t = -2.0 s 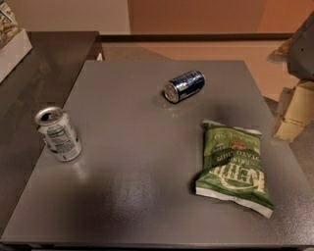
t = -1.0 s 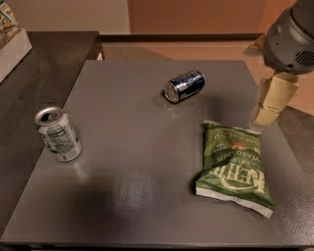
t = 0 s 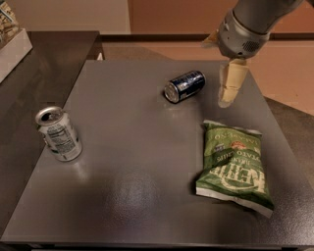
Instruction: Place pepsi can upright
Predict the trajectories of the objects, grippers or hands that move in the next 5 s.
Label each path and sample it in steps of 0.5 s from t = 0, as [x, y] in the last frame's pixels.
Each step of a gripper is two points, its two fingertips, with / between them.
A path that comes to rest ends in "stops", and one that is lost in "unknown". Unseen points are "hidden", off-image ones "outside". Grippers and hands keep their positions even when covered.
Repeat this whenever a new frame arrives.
blue pepsi can: [184, 87] [184, 87] [184, 87] [184, 87] [184, 87] [185, 88] [186, 87] [187, 83] [186, 81] [182, 78] [176, 76]
robot gripper: [223, 105]/[203, 45] [213, 100]/[188, 49] [208, 100]/[179, 54] [204, 101]/[173, 59] [204, 104]/[168, 65] [195, 102]/[173, 78] [191, 100]/[175, 80] [193, 96]/[175, 76] [195, 95]/[175, 74] [190, 93]/[168, 72] [186, 90]/[160, 71]

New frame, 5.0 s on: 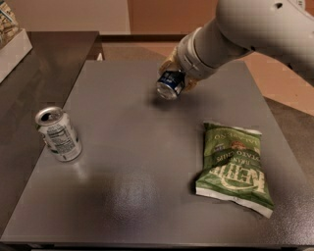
blue pepsi can: [176, 76] [168, 73] [167, 72] [163, 67] [158, 65] [155, 66] [153, 71] [150, 74] [146, 76] [141, 77] [138, 77]
robot gripper: [186, 90]/[160, 71] [179, 86]/[152, 70] [179, 85]/[152, 70] [172, 76]/[147, 69] [167, 70]/[143, 68] [163, 66]/[140, 70] [160, 69]/[138, 76] [157, 71]/[136, 80] [153, 72]/[132, 83] [149, 72]/[128, 83] [147, 72]/[125, 84]

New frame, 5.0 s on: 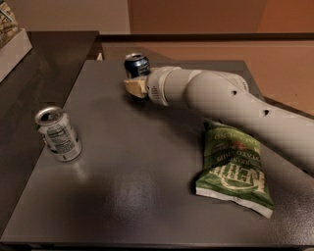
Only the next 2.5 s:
robot gripper: [147, 72]/[125, 84] [147, 71]/[125, 84] [148, 72]/[126, 84] [150, 74]/[127, 86] [149, 75]/[124, 89] [148, 76]/[121, 91]

